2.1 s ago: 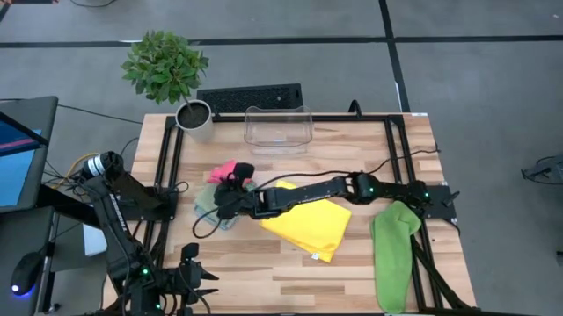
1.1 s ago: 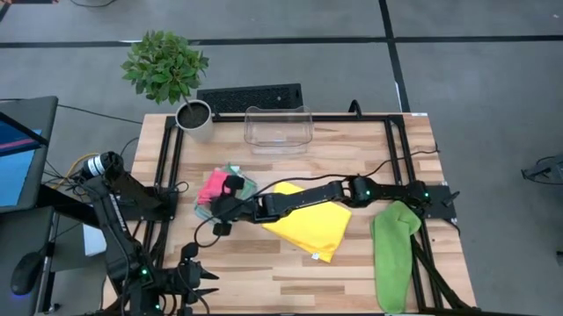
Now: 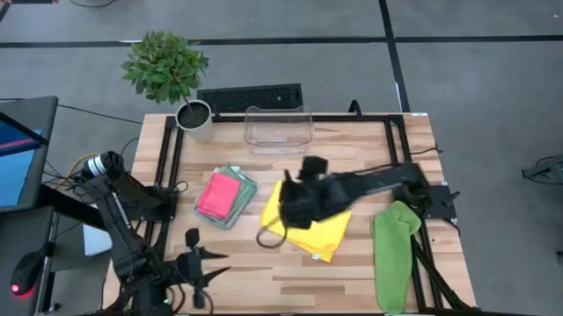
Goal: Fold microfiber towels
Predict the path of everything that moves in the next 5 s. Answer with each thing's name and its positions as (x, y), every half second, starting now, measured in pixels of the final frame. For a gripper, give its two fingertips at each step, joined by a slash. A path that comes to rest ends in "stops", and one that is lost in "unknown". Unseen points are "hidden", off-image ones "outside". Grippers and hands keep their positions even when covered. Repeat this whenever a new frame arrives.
yellow towel: (305, 220) (305, 220) (305, 221) (303, 225) (302, 226) (301, 226) (295, 231) stops
robot's left gripper: (230, 256)/(231, 265) (268, 252)/(268, 266) (283, 237)/(284, 249) (279, 239)/(279, 251) (283, 242)/(283, 254) (290, 237)/(290, 249) (283, 236)/(283, 248) (281, 259)/(278, 271) (296, 274)/(288, 286) (295, 266)/(287, 278) (296, 272)/(289, 283)
robot's right gripper: (293, 195)/(296, 178) (332, 219)/(342, 206) (324, 243)/(333, 233) (313, 257)/(320, 248) (319, 232)/(325, 223) (340, 224)/(348, 216) (332, 248)/(338, 241) (327, 262)/(329, 253) (341, 273)/(342, 255) (341, 271)/(341, 253) (341, 266)/(342, 249)

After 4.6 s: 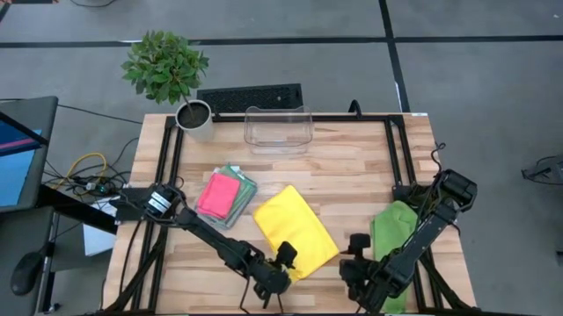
yellow towel: (295, 233) (293, 231) (292, 229) (290, 226) (290, 226) (290, 226) (289, 229) (287, 241) (282, 228) (278, 220) (277, 216)
robot's left gripper: (295, 269)/(286, 280) (295, 273)/(289, 281) (288, 268)/(288, 269) (276, 268)/(276, 268) (275, 267)/(275, 267) (275, 267)/(275, 267) (274, 267)/(274, 267) (273, 274)/(273, 274) (256, 244)/(256, 244) (250, 215)/(250, 216) (254, 207)/(254, 208)
robot's right gripper: (340, 270)/(341, 252) (340, 266)/(342, 249) (344, 269)/(342, 252) (331, 266)/(325, 251) (326, 262)/(321, 247) (325, 258)/(323, 248) (327, 259)/(327, 258) (318, 263)/(318, 263) (303, 225)/(303, 225) (297, 202)/(297, 201) (298, 197)/(299, 194)

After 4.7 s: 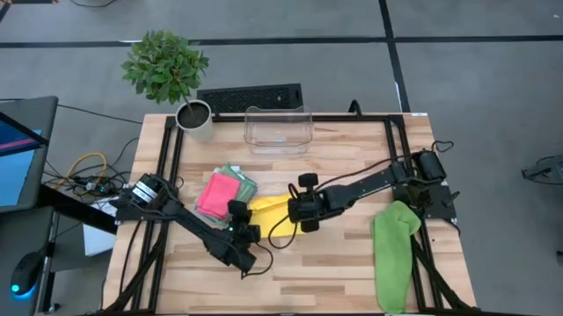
yellow towel: (276, 217) (277, 215) (277, 214) (278, 214) (280, 215) (285, 219) (283, 219) (285, 228) (283, 234) (281, 241) (280, 246)
robot's left gripper: (251, 210)/(251, 211) (254, 204)/(254, 208) (256, 192)/(261, 204) (259, 199)/(261, 204) (264, 211)/(264, 211) (271, 220)/(271, 220) (268, 233)/(268, 233) (263, 247)/(263, 247) (266, 262)/(266, 262) (249, 251)/(255, 257) (249, 249)/(255, 254)
robot's right gripper: (298, 199)/(298, 198) (300, 195)/(300, 191) (299, 191)/(301, 181) (292, 203)/(293, 197) (293, 206)/(294, 203) (298, 209)/(299, 206) (295, 228)/(296, 225) (301, 242)/(301, 239) (308, 252)/(308, 250) (321, 241)/(325, 230) (318, 243)/(322, 231)

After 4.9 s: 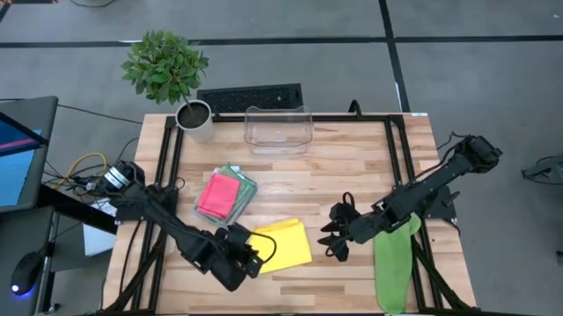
yellow towel: (280, 246) (280, 246) (280, 246) (280, 246) (279, 245) (273, 238) (259, 221) (239, 197) (227, 190) (221, 189) (221, 189)
robot's left gripper: (251, 247)/(257, 252) (234, 255)/(248, 258) (244, 253)/(258, 255) (246, 248)/(259, 248) (258, 247)/(263, 247) (266, 239)/(267, 239) (249, 224)/(249, 224) (229, 205)/(229, 205) (220, 199)/(220, 199) (215, 198)/(215, 198) (212, 198)/(213, 198)
robot's right gripper: (318, 243)/(322, 231) (311, 239)/(317, 229) (307, 251)/(313, 241) (303, 250)/(310, 241) (300, 243)/(307, 236) (296, 236)/(296, 235) (269, 216)/(270, 216) (255, 172)/(255, 172) (231, 176)/(231, 176) (231, 168)/(231, 167) (233, 174)/(233, 173)

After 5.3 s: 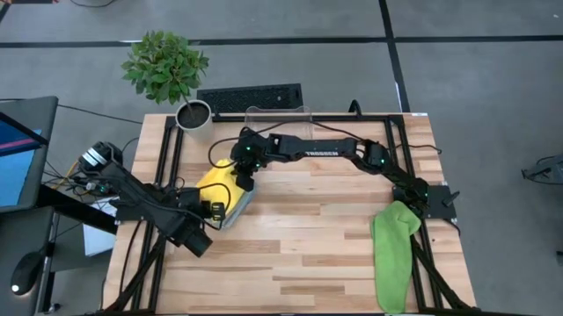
robot's left gripper: (209, 201)/(210, 201) (196, 206)/(208, 206) (198, 202)/(211, 203) (212, 198)/(213, 199) (211, 207)/(211, 207) (208, 205)/(208, 205) (223, 196)/(231, 204) (259, 208)/(267, 221) (275, 221)/(282, 234) stops
robot's right gripper: (231, 174)/(232, 171) (232, 166)/(234, 162) (223, 164)/(225, 157) (220, 167)/(222, 162) (226, 174)/(229, 169) (231, 146)/(233, 140) (319, 169)/(323, 162) (364, 239)/(376, 230) (367, 234)/(376, 226) (369, 226)/(369, 225) (361, 221)/(365, 217)

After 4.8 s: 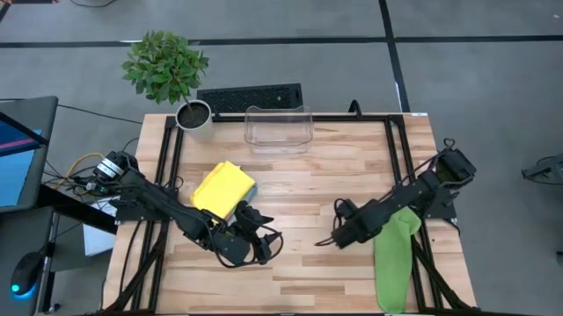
bright green towel: (393, 255) (393, 255) (382, 254) (335, 229) (324, 230) (330, 237) (322, 230) (316, 226) (315, 220) (300, 211) (281, 212)
robot's left gripper: (274, 219)/(281, 232) (273, 222)/(280, 235) (273, 218)/(280, 231) (273, 217)/(281, 230) (275, 216)/(283, 229) (306, 227)/(313, 240) (308, 226)/(316, 240) (303, 215)/(314, 228) (301, 219)/(301, 219) (283, 194)/(283, 194) (274, 198)/(274, 198)
robot's right gripper: (352, 224)/(352, 224) (370, 227)/(379, 219) (373, 229)/(374, 228) (323, 211)/(323, 211) (335, 221)/(335, 220) (335, 224)/(335, 223) (324, 212)/(325, 211) (313, 207)/(314, 206) (320, 206)/(321, 205) (335, 213)/(336, 211) (317, 224)/(318, 222)

